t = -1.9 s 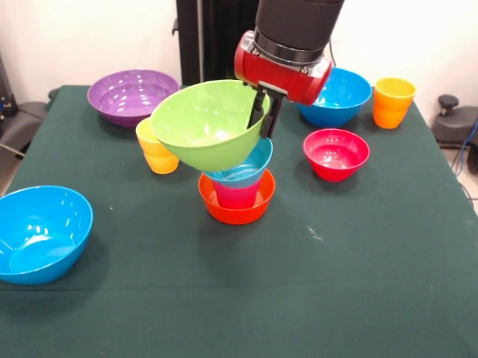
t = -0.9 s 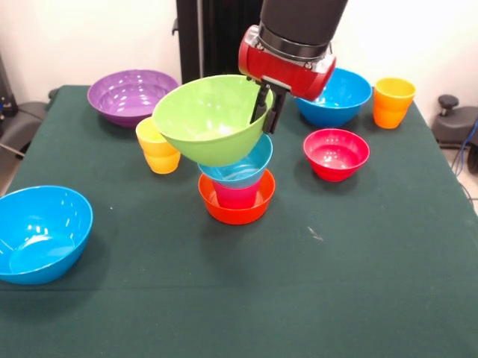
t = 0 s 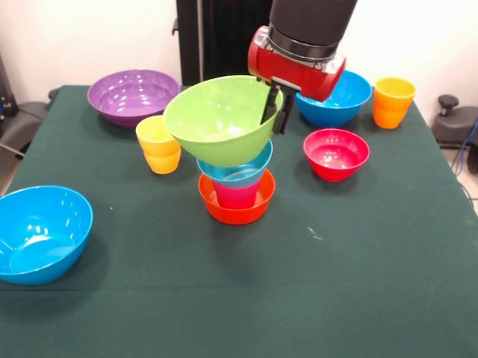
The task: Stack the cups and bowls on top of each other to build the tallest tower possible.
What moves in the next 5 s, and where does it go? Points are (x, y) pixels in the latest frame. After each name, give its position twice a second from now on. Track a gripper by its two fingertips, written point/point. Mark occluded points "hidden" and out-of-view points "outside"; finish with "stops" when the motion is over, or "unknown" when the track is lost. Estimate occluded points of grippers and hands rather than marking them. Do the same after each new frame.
large green bowl: (223, 121) (246, 124) (242, 122) (231, 118) (222, 116) (222, 116) (222, 119) (222, 121) (226, 122) (235, 123) (236, 124)
gripper: (274, 131)/(274, 131) (297, 134)/(297, 134) (294, 135)/(294, 135) (281, 131)/(281, 131) (271, 130)/(271, 130) (271, 131)/(271, 131) (270, 134)/(270, 134) (270, 137)/(270, 137) (275, 138)/(275, 138) (283, 139)/(283, 139) (284, 141)/(284, 141)

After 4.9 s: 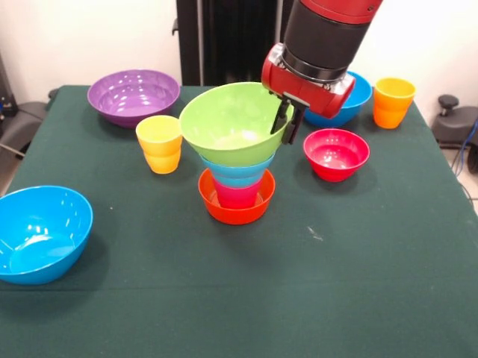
gripper: (284, 140)/(284, 140) (284, 142)/(284, 142) (286, 140)/(286, 140) (279, 142)/(279, 142) (275, 143)/(275, 143) stops

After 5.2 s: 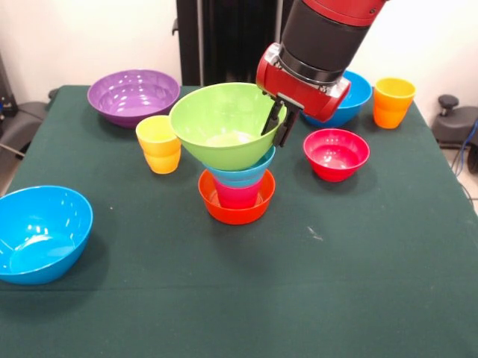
gripper: (274, 143)/(274, 143) (274, 143)/(274, 143) (274, 143)/(274, 143) (275, 143)/(275, 143) (276, 143)/(276, 143) (278, 143)/(278, 143) (290, 149)/(267, 136) (294, 148)/(267, 133) (294, 143)/(268, 127) (301, 110)/(273, 94) (320, 67)/(287, 50)

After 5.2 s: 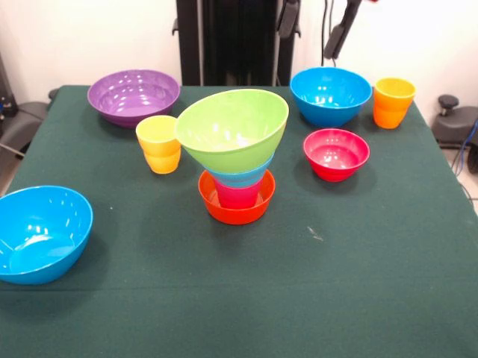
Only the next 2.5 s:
gripper: (323, 59)/(289, 42) (325, 25)/(288, 9) (274, 24)/(238, 8) (258, 48)/(224, 33) (306, 42)/(274, 29) (321, 26)/(291, 14)

